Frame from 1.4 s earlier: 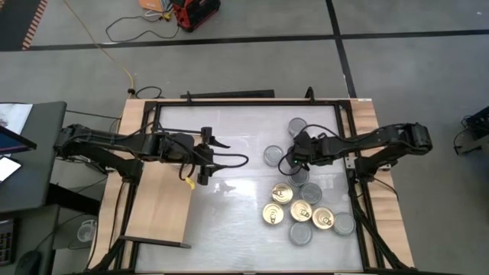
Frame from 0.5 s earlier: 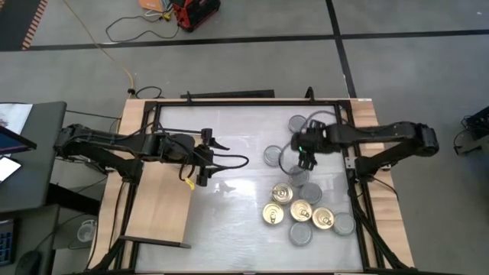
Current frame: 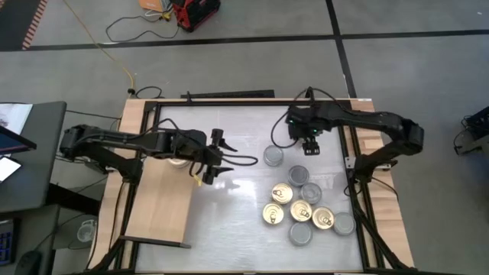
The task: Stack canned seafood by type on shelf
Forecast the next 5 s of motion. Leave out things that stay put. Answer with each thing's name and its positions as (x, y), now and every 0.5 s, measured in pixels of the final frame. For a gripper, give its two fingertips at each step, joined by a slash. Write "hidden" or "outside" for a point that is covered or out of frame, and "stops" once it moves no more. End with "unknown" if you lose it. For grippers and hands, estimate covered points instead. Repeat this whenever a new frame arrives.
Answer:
gold-lidded can with pink and blue label: (302, 141) (302, 141) (301, 140) (301, 140) (294, 139) (270, 139) (269, 147) (266, 147) (264, 147) (262, 148) (259, 148)
robot's left gripper: (237, 151)/(234, 167) (234, 151)/(231, 167) (233, 149)/(231, 164) (231, 150)/(229, 165) (237, 140)/(237, 156) (248, 148)/(244, 154) (259, 153)/(254, 152) stops
robot's right gripper: (306, 146)/(304, 129) (306, 144)/(299, 130) (311, 140)/(303, 127) (310, 141)/(305, 133) (298, 143)/(296, 134) (269, 144)/(268, 137) (266, 147)/(265, 140) (265, 142)/(263, 138) (261, 146)/(258, 141) (257, 144)/(255, 140) (261, 138)/(256, 132)

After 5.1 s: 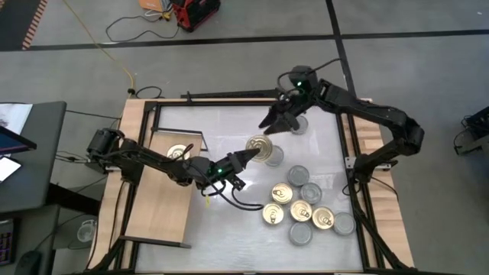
gold-lidded can with pink and blue label: (259, 148) (237, 152) (214, 156) (193, 158) (182, 160) (184, 167) (184, 170) (183, 174) (184, 175) (186, 177) (189, 174)
robot's left gripper: (259, 151)/(257, 151) (230, 150)/(231, 153) (203, 157)/(205, 162) (197, 160)/(201, 169) (185, 151)/(189, 160) (192, 166)/(193, 175) (193, 170)/(194, 178) (193, 171)/(194, 179) (193, 175)/(194, 183) (196, 176)/(197, 184) (198, 174)/(199, 182)
robot's right gripper: (264, 133)/(258, 126) (272, 113)/(272, 101) (257, 141)/(262, 125) (249, 145)/(253, 129) (239, 155)/(243, 140) (217, 173)/(213, 150) (202, 173)/(200, 154) (197, 171)/(195, 155) (197, 171)/(195, 155) (195, 177)/(192, 156) (194, 177)/(192, 161)

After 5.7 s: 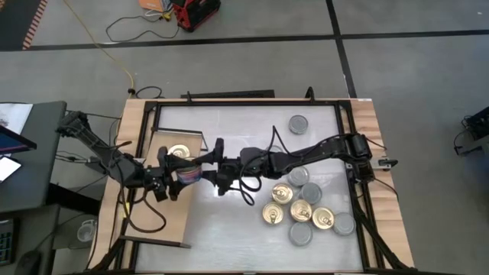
gold-lidded can with pink and blue label: (189, 171) (191, 164) (189, 162) (185, 159) (182, 155) (181, 154) (181, 154) (180, 153) stops
robot's left gripper: (196, 164)/(199, 177) (185, 167)/(189, 186) (172, 158)/(172, 178) (169, 154)/(168, 172) (168, 151)/(169, 167) (170, 154)/(170, 171) (169, 184)/(160, 205) (178, 167)/(175, 186) (178, 160)/(178, 180) stops
robot's right gripper: (194, 173)/(192, 161) (197, 166)/(195, 155) (196, 162)/(194, 152) (188, 155)/(186, 147) (190, 153)/(186, 145) (188, 159)/(183, 147) (187, 159)/(182, 146) (186, 161)/(181, 149) (185, 157)/(182, 146) (185, 164)/(181, 151) (186, 161)/(180, 146)

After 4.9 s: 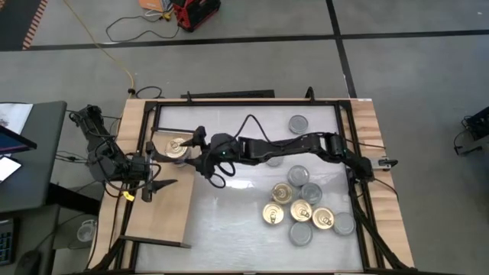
robot's left gripper: (178, 161)/(178, 180) (179, 164)/(177, 183) (183, 179)/(179, 198) (194, 178)/(192, 196) (209, 183)/(206, 202) (214, 177)/(211, 195) (228, 165)/(227, 182) (235, 158)/(236, 175) (233, 161)/(232, 179) (231, 165)/(229, 182) (232, 173)/(229, 190)
robot's right gripper: (185, 162)/(180, 145) (186, 163)/(181, 147) (219, 155)/(218, 136) (246, 158)/(249, 141) (265, 160)/(269, 143) (276, 158)/(280, 142) (286, 159)/(290, 145) (278, 166)/(281, 153) (274, 169)/(275, 156) (275, 165)/(278, 152) (278, 155)/(283, 146)

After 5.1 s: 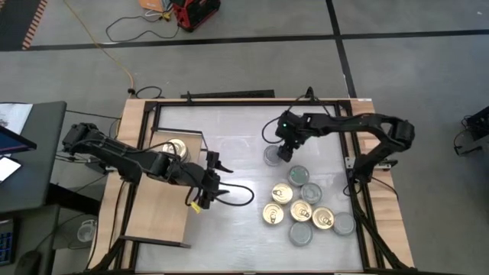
silver can with green label: (274, 156) (273, 156) (283, 151) (288, 150) (288, 151) (289, 152) (280, 152) (263, 156) (254, 163) (252, 165) (244, 174)
robot's left gripper: (232, 172)/(229, 189) (233, 167)/(230, 184) (232, 167)/(230, 184) (232, 165)/(230, 181) (233, 166)/(230, 183) (232, 166)/(230, 184) (238, 161)/(236, 179) (244, 154)/(243, 172) (244, 150)/(245, 169) (246, 154)/(246, 171) (246, 164)/(245, 173)
robot's right gripper: (278, 156)/(283, 148) (282, 154)/(284, 151) (292, 144)/(293, 143) (295, 138)/(299, 132) (289, 151)/(299, 138) (290, 156)/(296, 145) (286, 156)/(289, 149) (265, 163)/(265, 154) (257, 167)/(258, 157) (253, 171)/(254, 161) (254, 180)/(253, 166)

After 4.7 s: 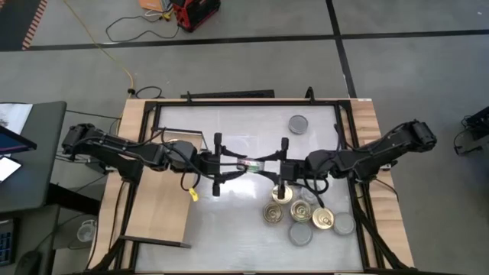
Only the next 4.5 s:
silver can with green label: (251, 165) (232, 184) (206, 194) (180, 196) (171, 188) (170, 190) stops
robot's left gripper: (247, 158)/(247, 170) (236, 172)/(235, 181) (195, 200)/(191, 207) (176, 194)/(172, 200) (168, 182)/(165, 189) (167, 182)/(163, 191) (165, 186)/(160, 196) (161, 187)/(155, 199) (161, 187)/(153, 204) (190, 176)/(187, 195)
robot's right gripper: (253, 172)/(254, 160) (257, 188)/(256, 169) (261, 182)/(261, 160) (259, 174)/(260, 154) (259, 166)/(264, 148) (259, 161)/(266, 143) (260, 161)/(266, 144) (260, 161)/(266, 144) (257, 164)/(264, 147) (277, 150)/(289, 142)

